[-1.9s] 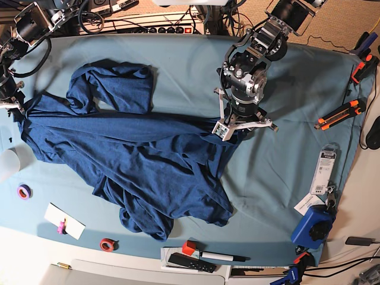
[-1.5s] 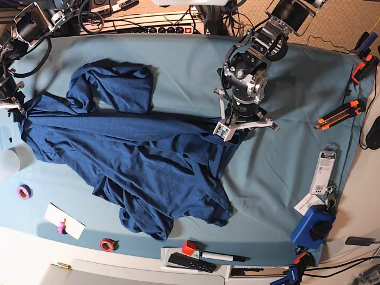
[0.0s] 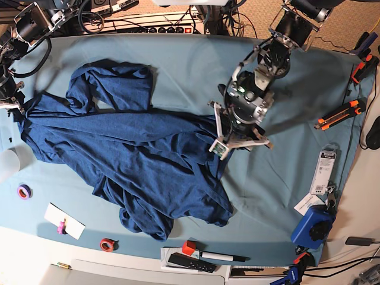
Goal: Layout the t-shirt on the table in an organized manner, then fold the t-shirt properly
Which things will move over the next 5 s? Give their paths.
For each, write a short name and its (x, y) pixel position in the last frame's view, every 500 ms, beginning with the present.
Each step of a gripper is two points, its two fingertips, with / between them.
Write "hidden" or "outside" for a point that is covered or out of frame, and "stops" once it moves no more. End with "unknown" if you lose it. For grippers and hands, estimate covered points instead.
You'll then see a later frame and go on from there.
robot's left gripper: (238, 151)/(227, 143) (256, 157)/(247, 153) (242, 142)/(241, 141) (250, 146)/(241, 140) (249, 144)/(248, 143) (249, 144)/(248, 143) (248, 143)/(247, 143) (244, 142)/(243, 141) (240, 141)/(240, 141) stops
robot's right gripper: (26, 115)/(25, 115) (26, 115)/(25, 115) (26, 115)/(25, 115) (26, 115)/(25, 115) (26, 115)/(26, 115) (37, 129)/(37, 129) (12, 121)/(11, 121) (16, 127)/(13, 122) (44, 101)/(43, 97) (41, 91)/(42, 86) (33, 95)/(33, 87)

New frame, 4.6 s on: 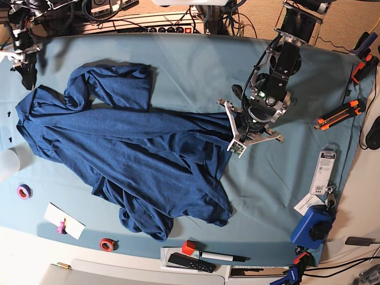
blue long-sleeved t-shirt: (131, 149) (131, 149) (131, 149) (129, 150) (126, 151) (138, 149) stops
robot's left gripper: (240, 141)/(239, 141) (239, 141)/(238, 140) (237, 140)/(237, 140) (240, 166)/(239, 165) (198, 165)/(197, 163) (264, 136)/(263, 135) (267, 125)/(259, 117) (271, 138)/(257, 125) (290, 139)/(278, 126) (254, 168)/(242, 157) (204, 164)/(189, 149)
robot's right gripper: (35, 87)/(35, 81) (33, 96)/(33, 88) (36, 100)/(36, 91) (35, 99)/(35, 98) (31, 111)/(31, 111) (32, 110)/(32, 109) (37, 108)/(35, 103) (32, 100)/(28, 91) (36, 102)/(33, 94) (47, 113)/(46, 107) (64, 136)/(62, 131)

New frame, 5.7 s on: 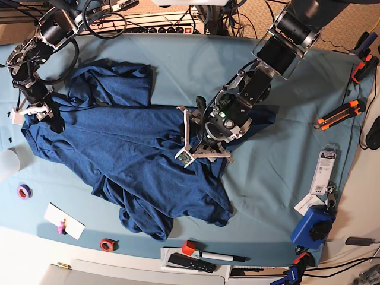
robot's left gripper: (196, 155)/(184, 143) (208, 162)/(196, 150) (213, 164)/(202, 152) (205, 161)/(195, 149) (208, 169)/(197, 156) (209, 179)/(196, 169) (214, 168)/(201, 159) (207, 160)/(199, 154) (217, 169)/(215, 168) (259, 179)/(259, 179) (269, 186)/(256, 180)
robot's right gripper: (65, 129)/(59, 122) (65, 129)/(59, 122) (65, 126)/(59, 119) (54, 116)/(54, 116) (53, 116)/(52, 115) (52, 115)/(52, 115) (52, 115)/(52, 115) (52, 116)/(52, 115) (52, 115)/(52, 115) (52, 115)/(52, 115) (55, 119)/(51, 115)

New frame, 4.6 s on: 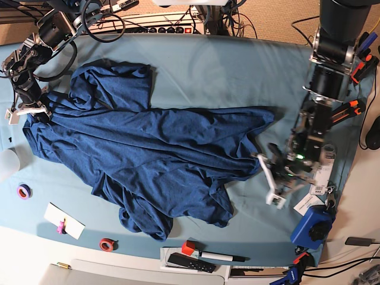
robot's left gripper: (272, 184)/(270, 183) (260, 183)/(249, 176) (291, 169)/(285, 161) (300, 163)/(293, 155) (298, 149)/(291, 141) (263, 121)/(257, 111) (176, 111)/(171, 94) (146, 84)/(142, 65) (153, 86)/(144, 69) (146, 75)/(138, 62) (146, 82)/(138, 69)
robot's right gripper: (52, 115)/(52, 115) (57, 121)/(50, 115) (34, 121)/(31, 115) (29, 113)/(27, 106) (34, 103)/(33, 103) (15, 102)/(15, 102) (20, 98)/(20, 98) stops

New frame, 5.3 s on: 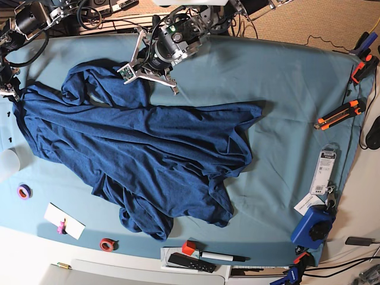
blue long-sleeved t-shirt: (138, 148) (138, 148) (139, 151) (139, 149) (139, 145) (139, 141) (139, 139) (138, 138) (138, 138) (138, 141) (139, 146)
robot's left gripper: (141, 75)/(141, 74) (152, 91)/(151, 90) (177, 103)/(177, 101) (206, 87)/(206, 86) (202, 59)/(202, 57) (220, 84)/(209, 63) (229, 69)/(220, 50) (200, 56)/(192, 36) (179, 54)/(175, 42) (179, 78)/(179, 77) (218, 107)/(218, 106)

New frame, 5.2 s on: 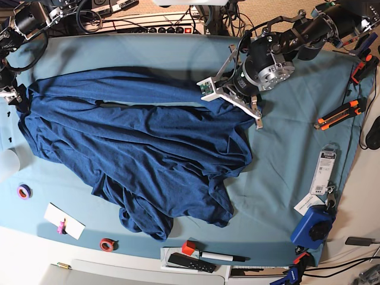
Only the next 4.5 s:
robot's left gripper: (226, 104)/(226, 103) (225, 86)/(224, 85) (225, 87)/(224, 85) (225, 87)/(224, 85) (224, 86)/(224, 85) (224, 85)/(223, 83) (224, 84)/(223, 83) (224, 85)/(223, 83) (214, 89)/(214, 88) (199, 113)/(198, 112)
robot's right gripper: (30, 109)/(25, 102) (31, 92)/(29, 87) (48, 83)/(48, 76) (50, 83)/(51, 75) (47, 64)/(41, 58) (69, 78)/(64, 70) (74, 76)/(70, 67) (77, 84)/(77, 83) (72, 70)/(72, 70) (44, 90)/(44, 90)

